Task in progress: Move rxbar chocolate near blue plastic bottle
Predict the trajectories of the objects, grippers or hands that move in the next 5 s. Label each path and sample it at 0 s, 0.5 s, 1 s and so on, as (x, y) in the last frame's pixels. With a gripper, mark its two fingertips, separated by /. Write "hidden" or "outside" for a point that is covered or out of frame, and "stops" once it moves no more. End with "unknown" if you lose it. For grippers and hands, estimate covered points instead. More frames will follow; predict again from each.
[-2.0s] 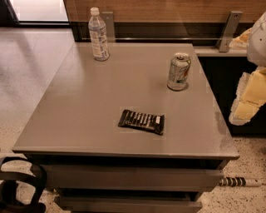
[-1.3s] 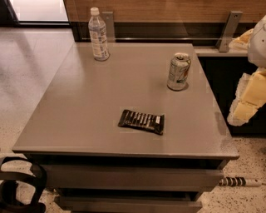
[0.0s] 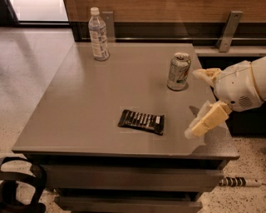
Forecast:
robot gripper: (193, 73)/(187, 135) (184, 79)/(178, 138) (180, 82)/(172, 140) (174, 86)/(162, 143) (168, 89)/(153, 144) (164, 94)/(150, 146) (155, 102)/(147, 142) (150, 110)/(145, 137) (147, 114)/(144, 131) (149, 113)/(146, 130) (150, 112)/(148, 129)

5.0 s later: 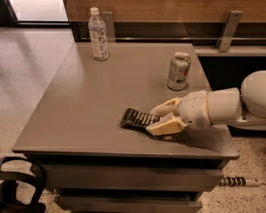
black rxbar chocolate bar: (144, 121) (144, 101) (143, 81) (138, 61) (123, 41) (123, 34) (126, 31) (133, 33) (134, 35) (131, 39) (127, 42)
robot gripper: (150, 112)/(148, 129) (151, 92)/(148, 108) (151, 71)/(148, 87) (146, 51)/(142, 66) (132, 31)/(126, 45) (131, 25)/(125, 37) (136, 25)/(130, 35) (141, 27)/(136, 36) (142, 30)/(137, 40) (138, 34)/(133, 42) (134, 37)/(129, 45)

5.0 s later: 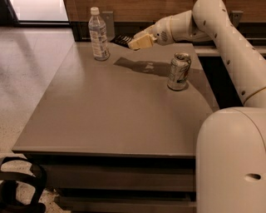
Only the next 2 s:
black rxbar chocolate bar: (127, 42) (126, 46) (126, 50) stops
robot gripper: (134, 37)/(129, 45) (134, 41)/(129, 49) (133, 45)/(128, 53) (133, 48)/(128, 56) (133, 47)/(128, 55)

